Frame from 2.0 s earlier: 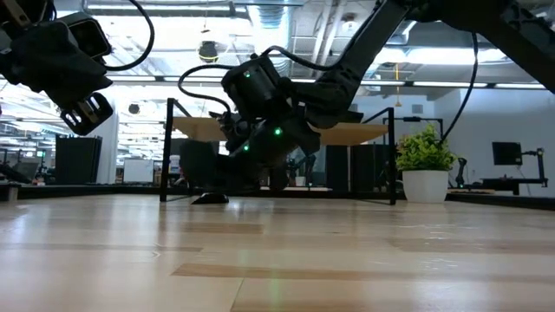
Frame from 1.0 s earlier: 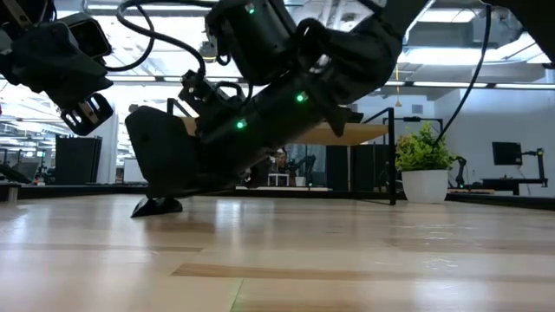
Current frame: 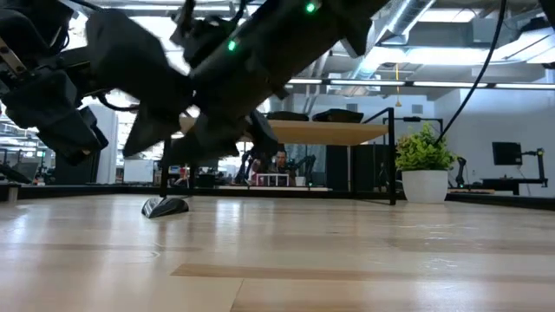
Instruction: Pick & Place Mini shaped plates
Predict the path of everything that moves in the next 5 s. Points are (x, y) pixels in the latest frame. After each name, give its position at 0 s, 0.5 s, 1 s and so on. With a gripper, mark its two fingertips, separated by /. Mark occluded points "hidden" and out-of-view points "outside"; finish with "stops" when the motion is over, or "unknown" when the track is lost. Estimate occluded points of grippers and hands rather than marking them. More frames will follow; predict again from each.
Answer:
small black plate: (165, 207) (165, 207) (175, 206) (190, 205) stops
robot's left gripper: (94, 147)/(89, 142) (89, 146)/(84, 140) (89, 146)/(84, 140) (89, 145)/(84, 140) (111, 148)/(107, 144) (128, 156)/(120, 153) (142, 179)/(134, 177) (147, 197)/(138, 198) (151, 201)/(143, 203) (156, 200)/(148, 201) (164, 204)/(157, 206)
robot's right gripper: (126, 148)/(156, 159) (123, 200)/(172, 200) (179, 213)/(217, 206) (258, 202)/(284, 185) (296, 135)/(316, 127) (336, 140)/(343, 136) (288, 103)/(294, 112) (249, 218)/(258, 217) (240, 219)/(250, 217) (237, 214)/(247, 212) (227, 211)/(237, 209)

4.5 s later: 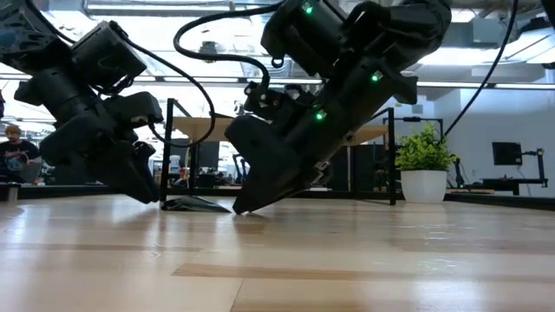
robot's left gripper: (156, 200)/(148, 201) (164, 204)/(157, 206) (173, 195)/(166, 195) (167, 199)/(158, 199) (171, 197)/(162, 200) (170, 195)/(158, 199) (176, 193)/(162, 199) (172, 208)/(153, 216) (181, 202)/(165, 208) (202, 184)/(188, 188) (185, 202)/(169, 207)
robot's right gripper: (237, 214)/(247, 212) (227, 211)/(237, 209) (226, 210)/(235, 209) (227, 214)/(236, 213) (227, 215)/(236, 214) (226, 216)/(235, 215) (226, 216)/(235, 215) (227, 217)/(236, 216) (225, 215)/(234, 214) stops

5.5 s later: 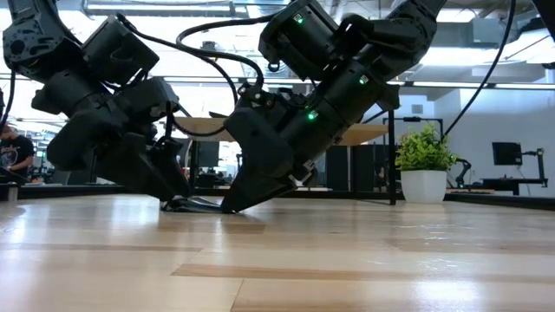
robot's left gripper: (187, 196)/(169, 199) (179, 205)/(160, 210) (180, 203)/(161, 207) (188, 195)/(170, 198) (181, 199)/(163, 205) (171, 208)/(154, 212) (172, 202)/(150, 205) (171, 196)/(157, 198) (163, 205)/(149, 209) (161, 208)/(150, 209) (164, 206)/(154, 206)
robot's right gripper: (222, 213)/(231, 213) (218, 212)/(227, 212) (219, 213)/(228, 212) (210, 200)/(220, 201) (202, 189)/(210, 190) (230, 217)/(240, 214) (225, 212)/(236, 209) (226, 210)/(237, 207) (238, 219)/(250, 216) (226, 213)/(236, 212) (215, 200)/(222, 201)

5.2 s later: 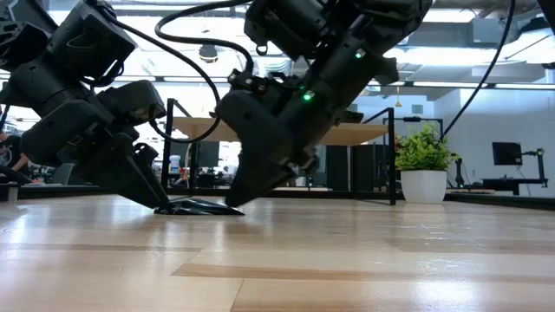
robot's left gripper: (164, 206)/(154, 206) (166, 203)/(156, 204) (168, 202)/(158, 201) (168, 201)/(158, 201) (160, 186)/(147, 186) (122, 162)/(104, 157) (54, 167)/(34, 154) (57, 163)/(37, 150) (62, 162)/(43, 150) (65, 162)/(46, 149) (66, 160)/(48, 147)
robot's right gripper: (222, 204)/(227, 204) (258, 212)/(258, 212) (222, 222)/(222, 222) (205, 203)/(208, 203) (195, 182)/(213, 181) (180, 171)/(207, 173) (172, 165)/(200, 168) (171, 193)/(200, 190) (162, 213)/(193, 210) (166, 215)/(195, 212) (169, 214)/(194, 211)

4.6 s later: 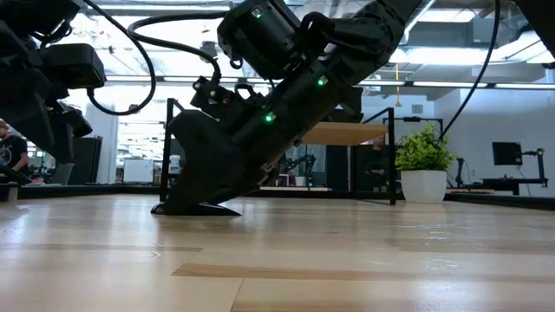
robot's left gripper: (65, 162)/(46, 149) (67, 160)/(49, 147) (68, 158)/(50, 145) (69, 158)/(50, 145) (70, 158)/(52, 145) (72, 156)/(54, 143) (74, 155)/(56, 141) stops
robot's right gripper: (167, 215)/(195, 212) (169, 214)/(193, 211) (161, 203)/(185, 202) (161, 201)/(188, 200) (168, 208)/(194, 205) (169, 210)/(195, 206) (172, 212)/(197, 208) (175, 211)/(195, 208) (169, 206)/(193, 204) (168, 203)/(191, 200) (170, 212)/(192, 209)

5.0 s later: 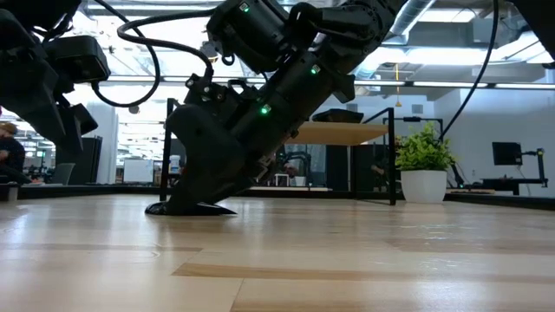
small black plate: (187, 208) (187, 207) (187, 207) (181, 194) (176, 181) (166, 165) (154, 141) (152, 135) stops
robot's left gripper: (76, 153)/(58, 139) (77, 152)/(59, 138) (77, 152)/(59, 138) (78, 152)/(61, 138) (80, 151)/(63, 137) (68, 161)/(54, 147) (58, 164)/(45, 150) (50, 188)/(49, 174) (70, 182)/(75, 166) (50, 180)/(60, 148) (90, 146)/(101, 105)
robot's right gripper: (170, 212)/(192, 209) (172, 212)/(191, 209) (171, 212)/(192, 209) (172, 211)/(192, 208) (159, 188)/(180, 188) (152, 175)/(174, 176) (134, 138)/(157, 144) stops

